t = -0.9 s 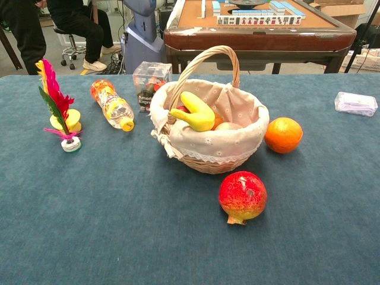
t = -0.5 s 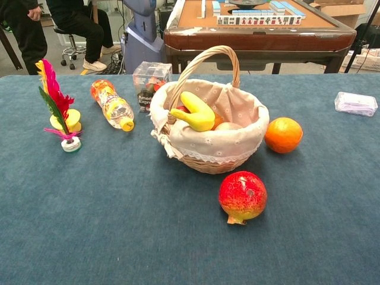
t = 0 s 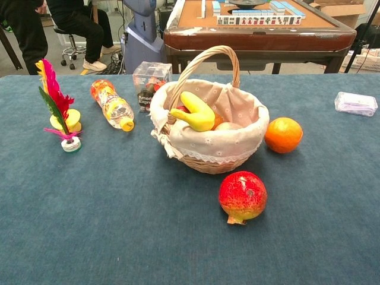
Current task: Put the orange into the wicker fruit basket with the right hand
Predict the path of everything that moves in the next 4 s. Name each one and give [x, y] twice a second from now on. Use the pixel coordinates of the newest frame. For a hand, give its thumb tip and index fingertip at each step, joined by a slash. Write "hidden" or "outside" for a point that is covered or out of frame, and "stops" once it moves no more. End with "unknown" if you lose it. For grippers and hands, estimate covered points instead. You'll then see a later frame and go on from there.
orange: [283, 135] [283, 135] [283, 135] [283, 135] [285, 130] [293, 99] [260, 98] [233, 103] [228, 105]
white and black five-fingered robot hand: outside outside [338, 131]/[312, 91] [307, 143]/[284, 108] [293, 144]/[273, 113] [299, 117]/[280, 82] [277, 105]/[257, 62] [286, 95]/[266, 43] [325, 86]/[304, 28]

